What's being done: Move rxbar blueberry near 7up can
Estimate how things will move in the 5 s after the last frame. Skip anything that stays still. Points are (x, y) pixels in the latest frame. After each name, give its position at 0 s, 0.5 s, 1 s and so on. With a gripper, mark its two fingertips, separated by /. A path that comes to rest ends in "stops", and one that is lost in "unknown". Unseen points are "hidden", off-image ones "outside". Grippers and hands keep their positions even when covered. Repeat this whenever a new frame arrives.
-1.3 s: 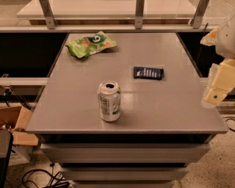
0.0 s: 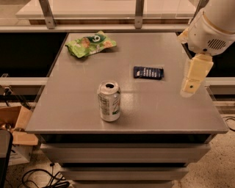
dark blue snack bar: (148, 73) (148, 73) (148, 73) (148, 73) (149, 74) (150, 75) (153, 77) (155, 76) (156, 72) (156, 67) (155, 65)
robot gripper: (186, 95)/(180, 57) (174, 93)/(166, 59) (161, 91)/(152, 61) (152, 91)/(142, 63) (149, 90)/(141, 66) (146, 88)/(141, 70) (145, 83)/(142, 76) (147, 82)/(144, 75) (148, 77)/(144, 69) (148, 72)/(144, 64) (149, 70)/(144, 62)

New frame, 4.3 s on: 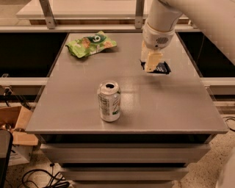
dark blue snack bar: (156, 67) (155, 66) (155, 72) (155, 78) (153, 80) (152, 85) (149, 93) (145, 101) (142, 105) (139, 107) (137, 107)
robot gripper: (148, 72)/(144, 65) (149, 71)/(144, 63) (149, 76)/(143, 68) (149, 82)/(142, 73) (148, 85)/(141, 76) (147, 91)/(139, 81) (145, 99)/(137, 89) (141, 107)/(132, 97) (137, 112)/(129, 102) (137, 116)/(125, 102) (142, 120)/(120, 98)

